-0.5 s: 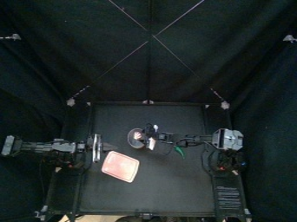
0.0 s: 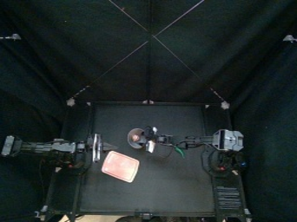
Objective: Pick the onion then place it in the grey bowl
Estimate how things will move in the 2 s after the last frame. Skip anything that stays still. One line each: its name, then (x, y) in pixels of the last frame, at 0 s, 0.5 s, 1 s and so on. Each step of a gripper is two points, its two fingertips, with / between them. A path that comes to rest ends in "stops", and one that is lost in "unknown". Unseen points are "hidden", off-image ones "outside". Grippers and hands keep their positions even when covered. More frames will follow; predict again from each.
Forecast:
pale onion: (136, 138) (140, 140) stops
right gripper: (137, 133)/(135, 142) (146, 141)/(146, 154) (155, 151)/(155, 160) stops

